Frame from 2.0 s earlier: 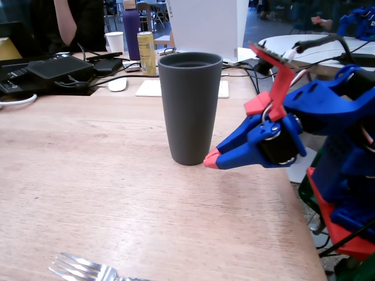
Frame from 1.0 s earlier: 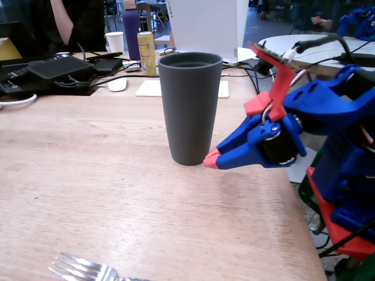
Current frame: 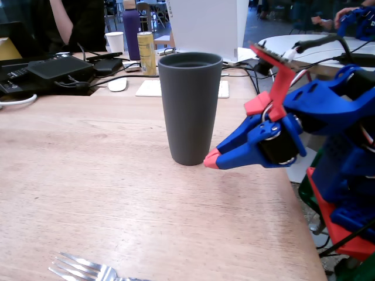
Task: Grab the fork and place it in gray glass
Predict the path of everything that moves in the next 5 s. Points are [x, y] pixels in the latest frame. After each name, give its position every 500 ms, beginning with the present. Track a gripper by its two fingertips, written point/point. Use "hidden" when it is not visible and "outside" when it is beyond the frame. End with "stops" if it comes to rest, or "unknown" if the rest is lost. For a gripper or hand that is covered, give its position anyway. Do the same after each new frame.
metal fork with taped handle: [126, 279] [126, 279] [126, 279] [126, 279] [126, 279] [126, 279] [126, 279] [125, 279] [124, 279] [139, 273] [140, 272]
gripper: [207, 166]/[207, 166] [209, 169]/[209, 169] [176, 247]/[176, 247] outside outside outside/[177, 262] [163, 268]/[169, 227] outside/[175, 254] outside/[168, 253] outside outside

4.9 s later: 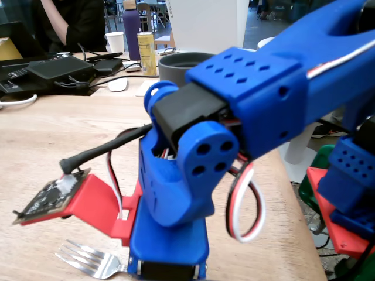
metal fork with taped handle: [139, 273] [142, 269] [152, 255] [126, 231] [129, 70] [158, 4] [160, 18] [165, 20] [188, 75] [193, 90] [193, 90]
tall gray glass: [190, 107] [190, 107] [190, 107] [190, 107] [190, 107] [190, 107] [190, 107] [191, 107] [184, 105] stops
gripper: outside [166, 268]/[171, 238] [171, 270]/[173, 249] [151, 254]/[153, 244] [173, 106]/[173, 101] outside outside [169, 43]/[171, 39] [180, 25]/[193, 10] outside [167, 91]/[173, 74]

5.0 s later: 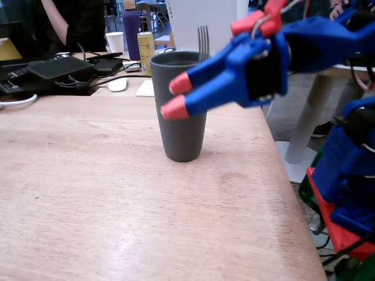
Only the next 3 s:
gripper: [167, 91]/[173, 74] [192, 124]/[198, 110] [214, 154]/[214, 154] stops

